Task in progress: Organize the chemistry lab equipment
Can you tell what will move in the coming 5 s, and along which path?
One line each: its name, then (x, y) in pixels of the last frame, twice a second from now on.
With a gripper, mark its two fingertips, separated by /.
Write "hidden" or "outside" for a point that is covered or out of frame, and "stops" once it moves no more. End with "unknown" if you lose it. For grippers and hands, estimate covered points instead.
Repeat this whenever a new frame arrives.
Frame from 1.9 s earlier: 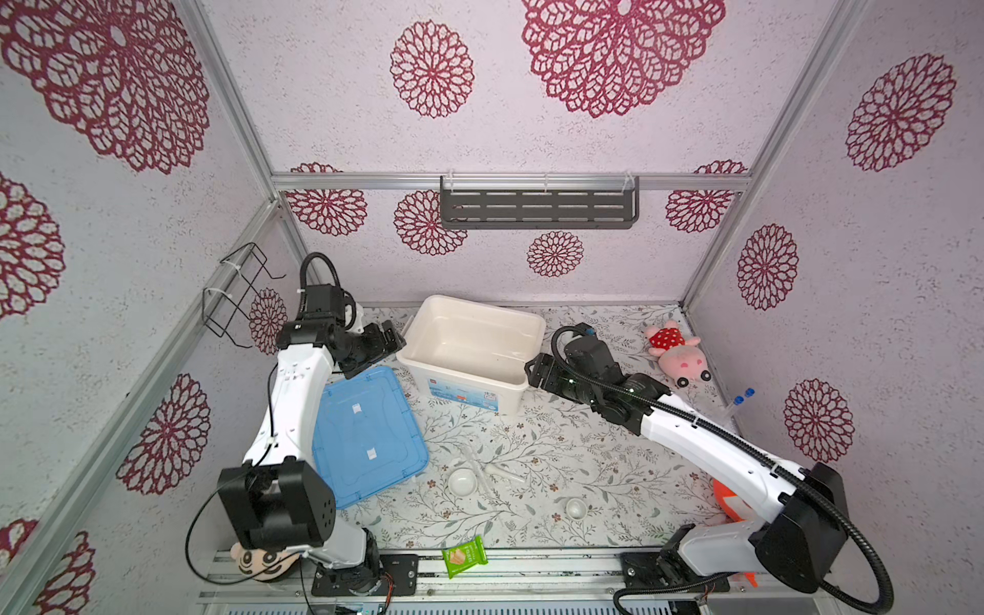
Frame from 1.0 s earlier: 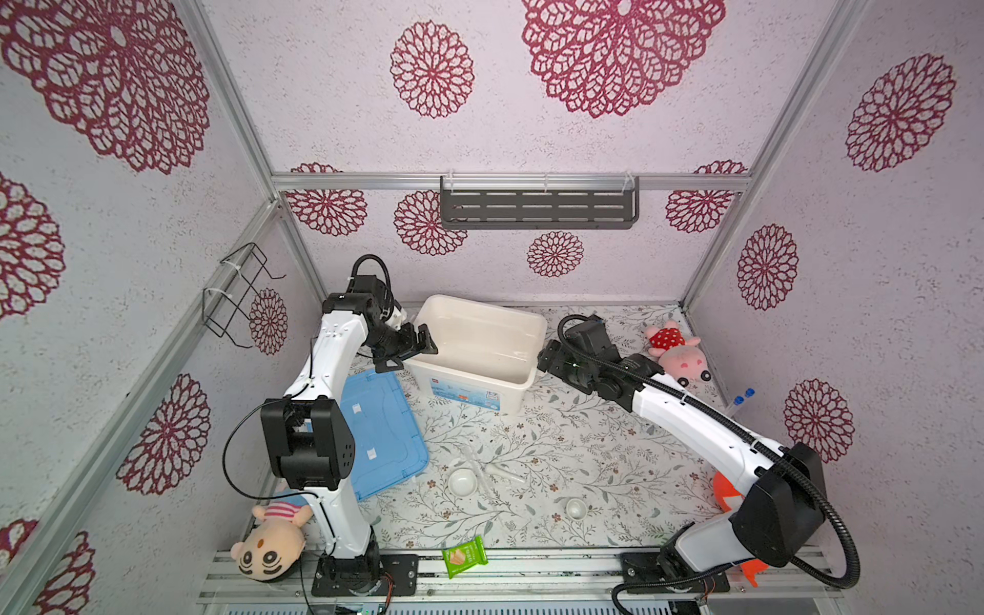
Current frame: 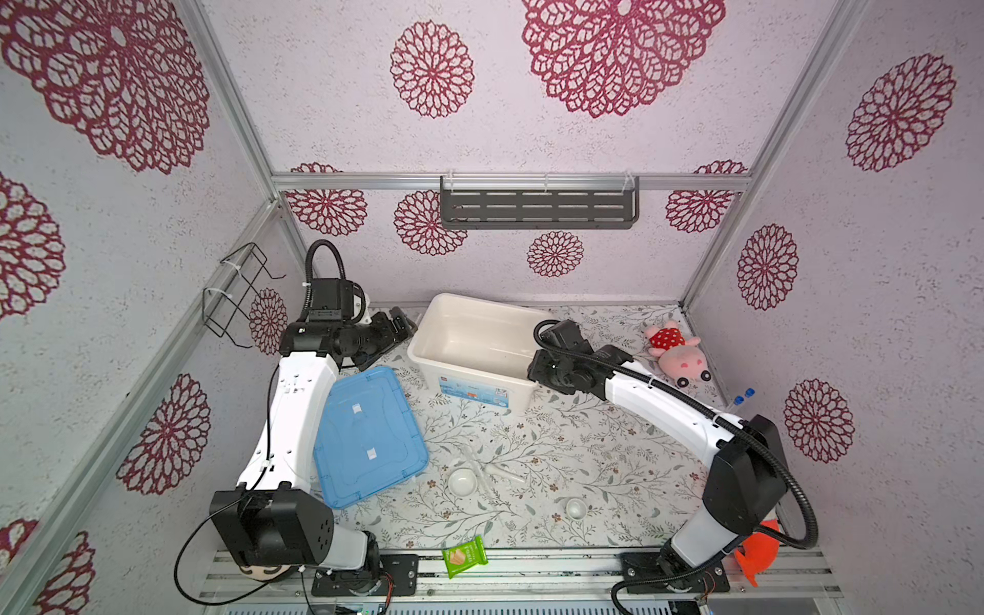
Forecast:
white plastic bin: (480, 352) (495, 355) (518, 358) stops
robot's left gripper: (385, 350)/(417, 328) (382, 366)/(415, 345) (387, 367)/(419, 345) (386, 367)/(418, 346) (352, 392)/(392, 374) (346, 400)/(386, 380) (347, 401)/(386, 380) (349, 405)/(385, 382) (362, 410)/(393, 384) (363, 408)/(393, 381) (373, 405)/(400, 377)
robot's right gripper: (531, 368)/(549, 376) (554, 371)/(561, 373) (590, 369)/(597, 370) (587, 364)/(599, 363) (588, 338)/(616, 335) (526, 391)/(541, 368) (503, 466)/(504, 435) (497, 483)/(498, 459) (494, 479)/(496, 468) (497, 465)/(499, 458) (468, 360)/(473, 356)

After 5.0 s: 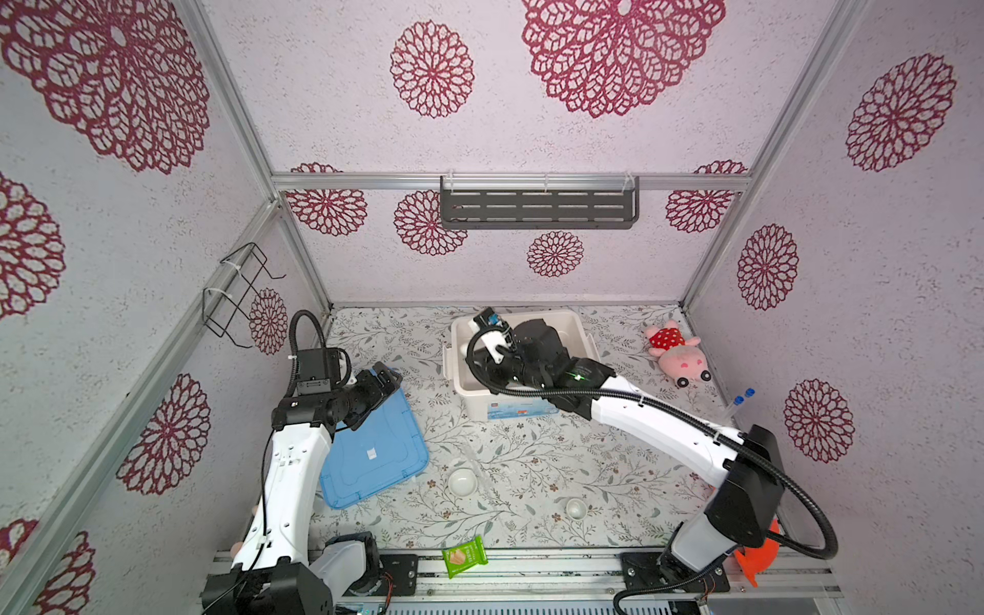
robot's right gripper: (468, 360)/(473, 356) (465, 354)/(470, 353) (476, 366)/(482, 367) (472, 371)/(485, 372) (492, 347)/(507, 342) (566, 481)/(589, 474) (580, 509)/(598, 509) (586, 505)/(589, 505) (584, 380)/(587, 380) (553, 351)/(556, 350) (551, 363)/(553, 362)

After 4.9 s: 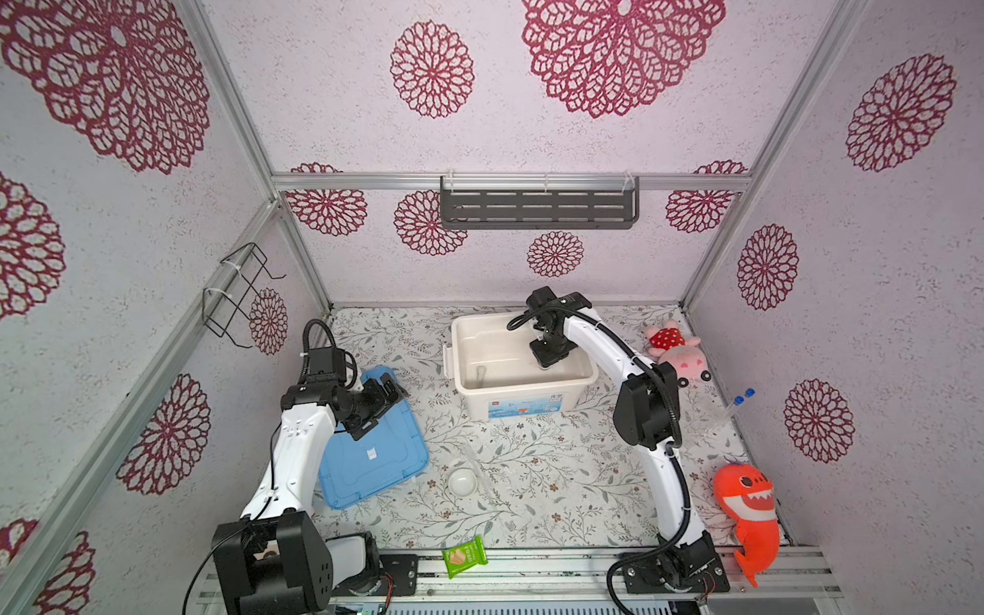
white mortar bowl: (461, 481) (461, 481) (461, 481) (461, 481) (461, 481) (461, 481) (461, 482) (461, 488) (462, 490) (461, 476) (454, 406)
robot's left gripper: (378, 421)/(407, 393) (375, 421)/(405, 394) (371, 416)/(402, 391) (367, 425)/(400, 399) (343, 429)/(380, 405) (346, 430)/(383, 405) (349, 432)/(384, 406) stops
robot's right gripper: (550, 359)/(552, 358) (552, 381)/(555, 379) (546, 373)/(556, 368) (527, 342)/(539, 334) (453, 427)/(457, 411) (455, 482)/(457, 460) (464, 488)/(466, 468) (461, 487)/(463, 468) (465, 485)/(465, 476) (463, 480)/(463, 477) (449, 415)/(450, 413)

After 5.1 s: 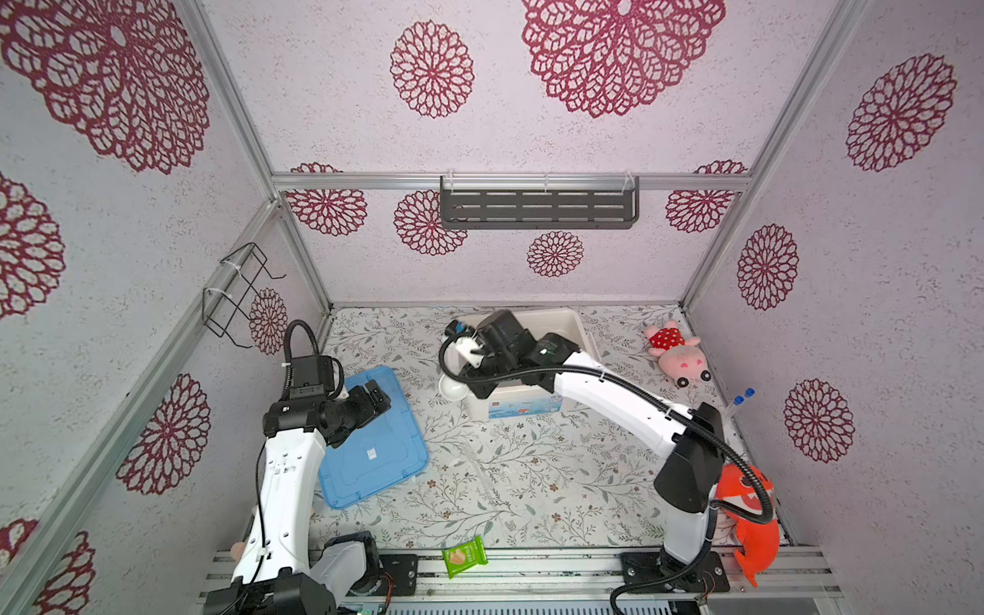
white mortar bowl: (452, 387) hidden (512, 351) hidden hidden (521, 367) stops
robot's left gripper: (354, 425)/(389, 399) (356, 420)/(389, 394) (357, 419)/(389, 392) (355, 416)/(388, 389) (358, 415)/(390, 388) (356, 411)/(388, 384) (326, 410)/(364, 384) (330, 415)/(365, 387) (340, 419)/(373, 390) stops
robot's right gripper: (460, 378)/(462, 376) (522, 338)/(524, 339) (519, 352)/(521, 353) (523, 371)/(526, 372) (519, 359)/(529, 367) (519, 321)/(535, 328) (464, 401)/(477, 392) (462, 468)/(472, 453) (453, 453)/(462, 440) (459, 453)/(466, 445) (459, 457)/(465, 451)

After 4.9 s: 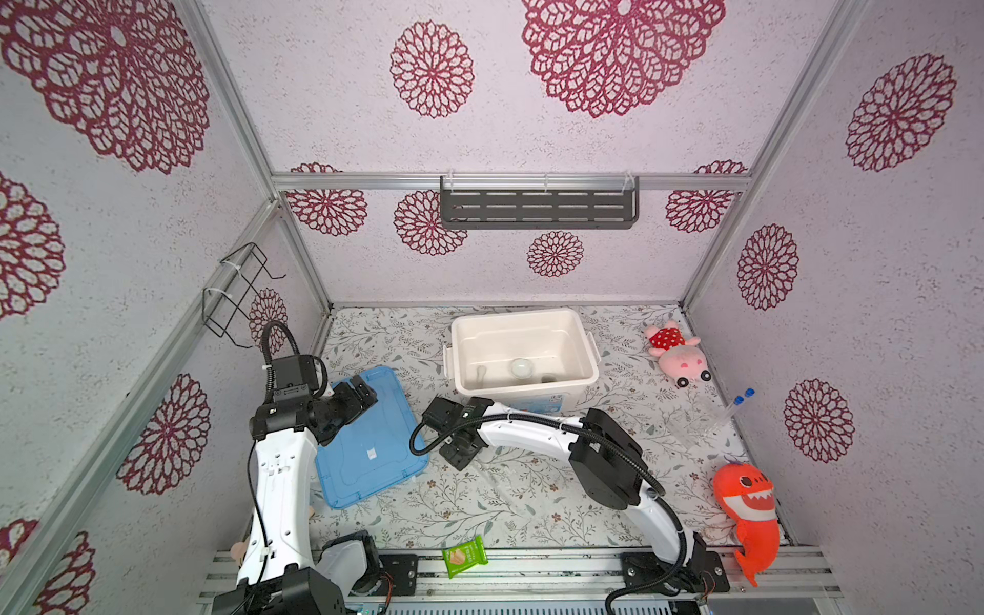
clear plastic pipette: (480, 474) (478, 475) (474, 401) hidden hidden hidden hidden hidden hidden hidden hidden
robot's right gripper: (459, 455)/(464, 448) (460, 455)/(462, 453) (446, 371)/(448, 369) (487, 323)/(489, 321) (493, 366)/(494, 364) (492, 383)/(495, 375) (483, 345)/(490, 331) (507, 412)/(510, 393) (524, 449)/(535, 431) (521, 437)/(535, 422) (518, 433)/(531, 418)

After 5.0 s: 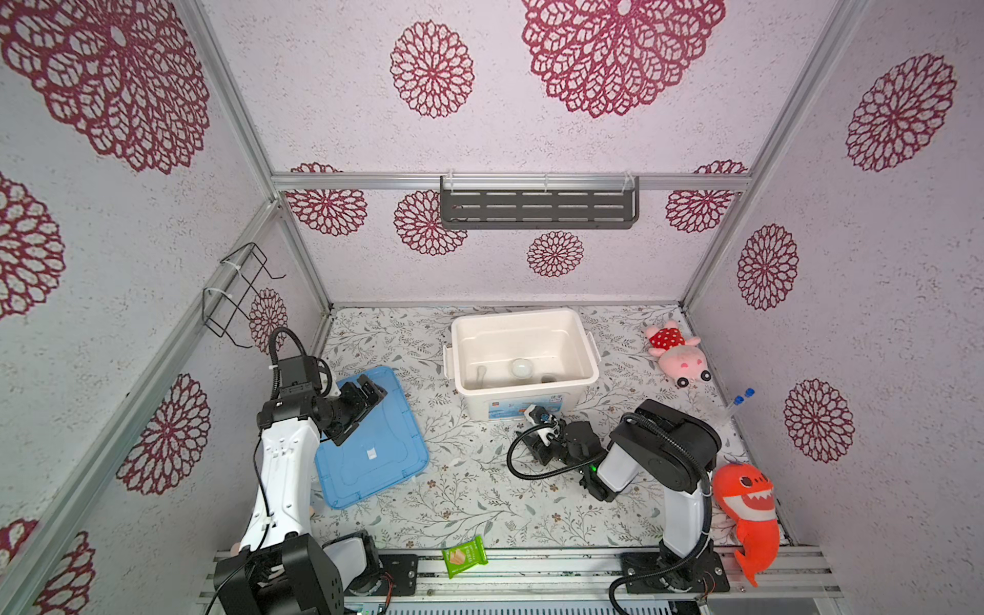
robot's left gripper: (358, 422)/(385, 392) (358, 424)/(385, 394) (356, 423)/(385, 393) (356, 423)/(385, 393) (353, 422)/(383, 392) (342, 412)/(375, 384) (328, 410)/(364, 382) (316, 438)/(354, 407) (320, 460)/(354, 426) (301, 482)/(333, 447) (308, 488)/(334, 449)
robot's right gripper: (518, 433)/(531, 419) (512, 432)/(522, 419) (511, 439)/(517, 428) (505, 434)/(508, 427) (510, 445)/(510, 444) (498, 445)/(498, 444) (498, 358)/(498, 357) (536, 336)/(536, 335) (536, 338)/(537, 336) (535, 335)/(537, 330) (532, 337)/(535, 329)

